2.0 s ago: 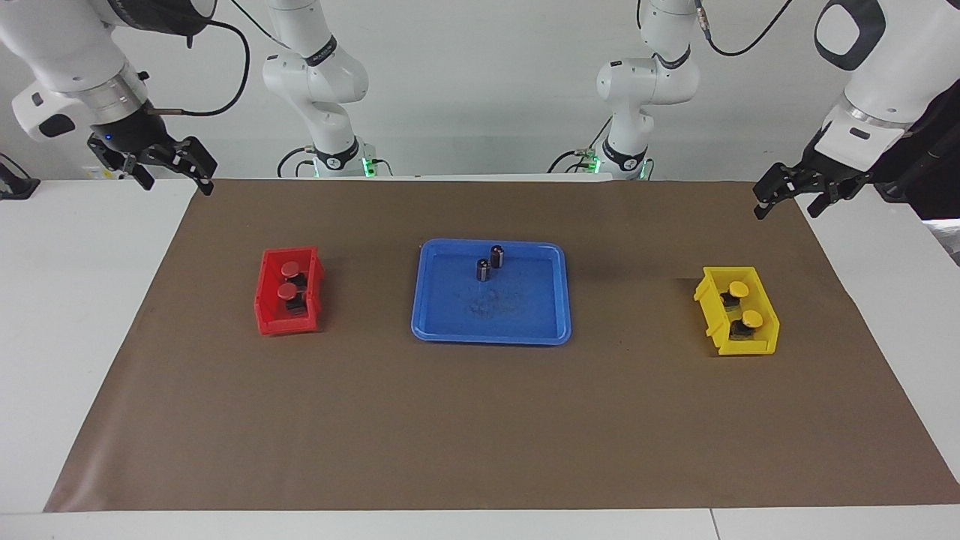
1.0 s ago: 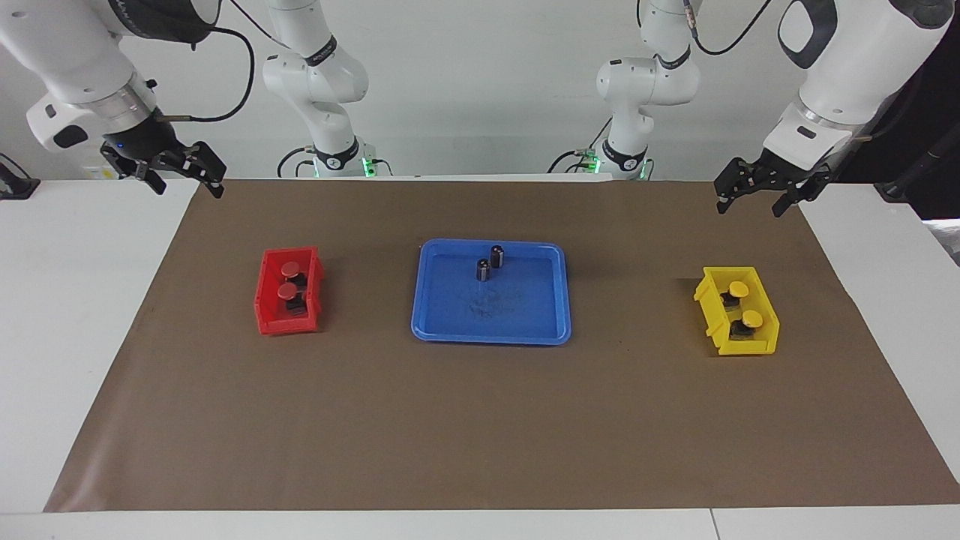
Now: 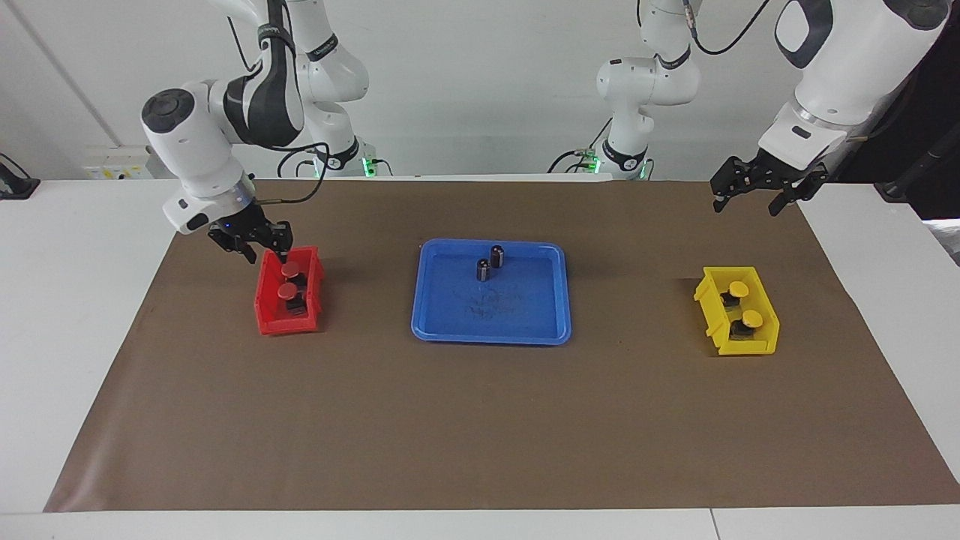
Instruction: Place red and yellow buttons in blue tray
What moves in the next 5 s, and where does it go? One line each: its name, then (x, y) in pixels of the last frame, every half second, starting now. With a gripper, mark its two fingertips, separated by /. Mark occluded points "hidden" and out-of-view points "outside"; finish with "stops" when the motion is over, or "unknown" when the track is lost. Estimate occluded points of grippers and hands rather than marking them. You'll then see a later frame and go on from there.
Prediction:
red button: (294, 274) (294, 274) (294, 274) (294, 274) (293, 276) (294, 268) (309, 256) (424, 283) (476, 297) (482, 302) (483, 303)
robot's left gripper: (720, 209)/(772, 211) (728, 209)/(780, 211) (731, 209)/(783, 210) (731, 209)/(783, 210) (731, 209)/(783, 210) (731, 209)/(783, 210) (731, 209)/(783, 210) (731, 209)/(783, 210) (730, 208)/(781, 209) (746, 224)/(795, 225) (747, 279)/(786, 277)
robot's right gripper: (254, 260)/(283, 260) (269, 271)/(295, 271) (276, 270)/(302, 269) (279, 270)/(304, 270) (282, 271)/(300, 271) (270, 256)/(289, 255) (298, 247)/(318, 248) (433, 278)/(452, 280) (469, 292)/(487, 293) (472, 297)/(491, 299) (430, 307)/(464, 309)

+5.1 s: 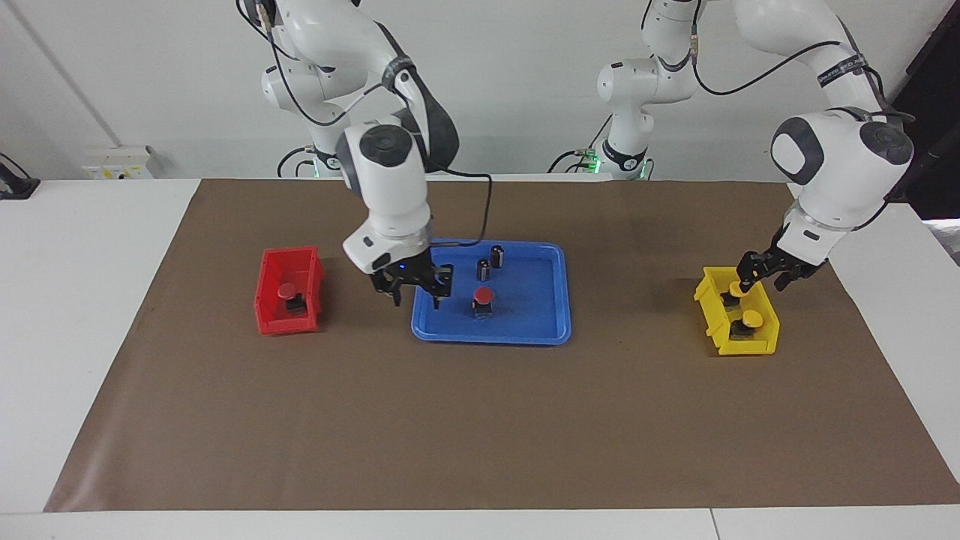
red button: (291, 299) (291, 299) (291, 299) (291, 299) (291, 299) (290, 299) (282, 291) (286, 280) (329, 280) (399, 289) (441, 298)
yellow button: (747, 324) (747, 324) (747, 324) (748, 325) (753, 314) (688, 305) (574, 302) (532, 307) (524, 308) stops
robot's left gripper: (746, 290)/(780, 288) (742, 310)/(774, 308) (740, 320)/(770, 317) (744, 322)/(771, 319) (745, 322)/(763, 320) (702, 296)/(723, 292) (564, 296)/(583, 293) (518, 305)/(535, 302) (514, 295)/(554, 287) (644, 275)/(684, 261) (741, 274)/(785, 269)
robot's right gripper: (396, 303)/(431, 305) (257, 275)/(293, 273) (264, 287)/(292, 284) (270, 292)/(298, 289) (272, 295)/(300, 291) (275, 294)/(296, 292) (270, 289)/(289, 286) (260, 269)/(282, 266) (322, 273)/(344, 272) (389, 283)/(410, 283) (429, 295)/(448, 296)

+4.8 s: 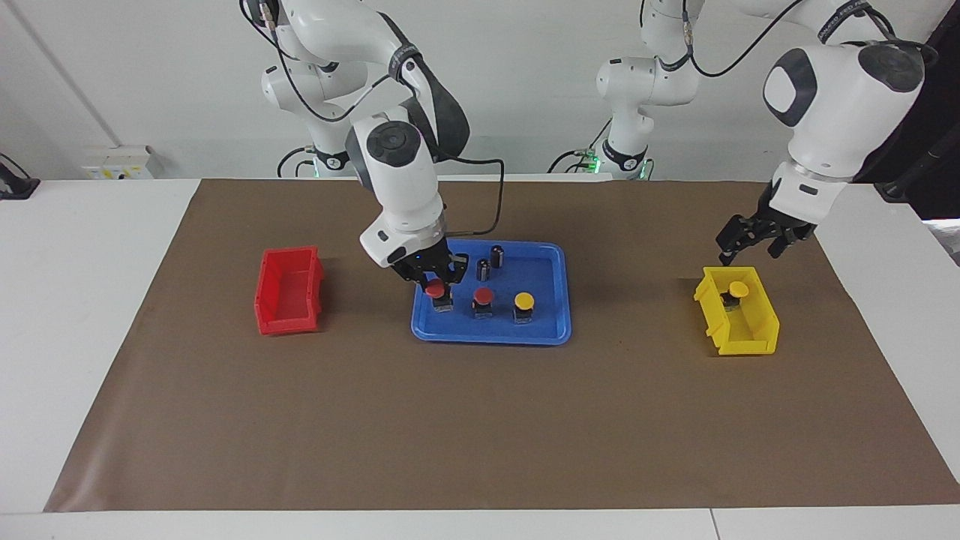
yellow button: (734, 295) (734, 295) (734, 295) (734, 295) (735, 297) (735, 277) (617, 296) (568, 304) (556, 302) stops
robot's left gripper: (723, 263)/(768, 255) (737, 291)/(775, 284) (734, 297)/(759, 292) (729, 297)/(752, 292) (732, 297)/(748, 293) (758, 267)/(776, 263) (608, 293)/(626, 289) (558, 305)/(576, 302) (550, 300)/(568, 297) (543, 299)/(562, 296) (540, 287)/(581, 281)
robot's right gripper: (425, 289)/(445, 290) (431, 294)/(450, 296) (427, 298)/(452, 301) (324, 264)/(373, 272) (206, 196)/(259, 201) (157, 190)/(209, 196) (150, 190)/(204, 196) stops

